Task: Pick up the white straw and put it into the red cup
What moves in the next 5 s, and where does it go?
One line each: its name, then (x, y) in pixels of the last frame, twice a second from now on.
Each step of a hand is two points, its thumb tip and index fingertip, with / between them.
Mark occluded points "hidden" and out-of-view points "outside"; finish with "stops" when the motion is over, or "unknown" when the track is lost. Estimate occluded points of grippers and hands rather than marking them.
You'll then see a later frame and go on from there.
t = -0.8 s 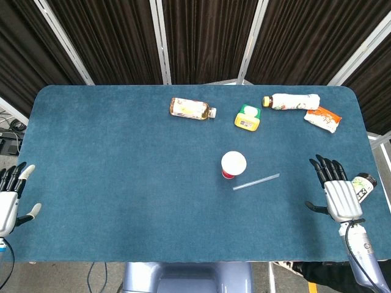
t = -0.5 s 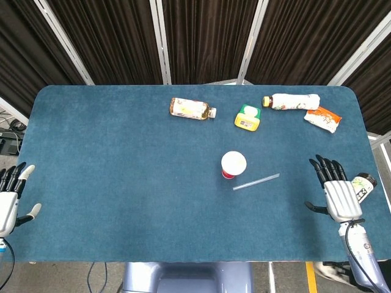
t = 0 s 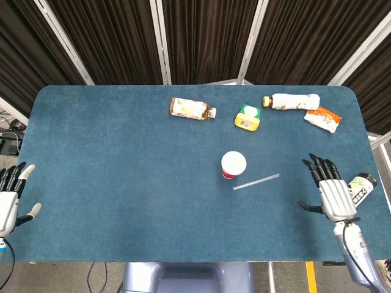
white straw: (256, 182) (256, 182) (256, 182) (256, 182) (256, 182) (256, 182) (256, 183) (256, 183) (255, 179) (264, 166) (267, 151)
left robot hand: (40, 204)/(33, 165) (40, 204)/(33, 165) (40, 204)/(33, 165) (40, 204)/(34, 165) (40, 203)/(34, 164) (41, 203)/(34, 164) (42, 202)/(37, 163) (45, 200)/(41, 161) stops
right robot hand: (299, 202)/(304, 160) (266, 200)/(264, 179) (257, 195)/(256, 177) (250, 190)/(250, 176) (251, 186)/(251, 178) (250, 187)/(250, 180) (250, 187)/(250, 181) (250, 187)/(250, 181) (250, 182)/(251, 176) (260, 168)/(262, 162) (266, 151)/(267, 146)

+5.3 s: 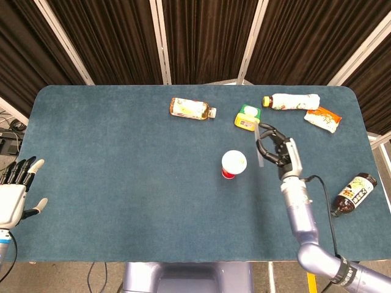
white straw: (258, 144) (247, 136) (250, 137) (253, 138) (253, 138) (252, 139) (251, 141) (248, 144) (239, 164) stops
right robot hand: (258, 142)/(260, 137) (249, 136)/(252, 132) (251, 138)/(254, 133) (253, 139)/(256, 134) (254, 138)/(256, 134) (252, 139)/(255, 135) (251, 142)/(254, 137) (250, 145)/(253, 139) (247, 148)/(249, 142) (263, 140)/(271, 131) (297, 154)/(313, 121)

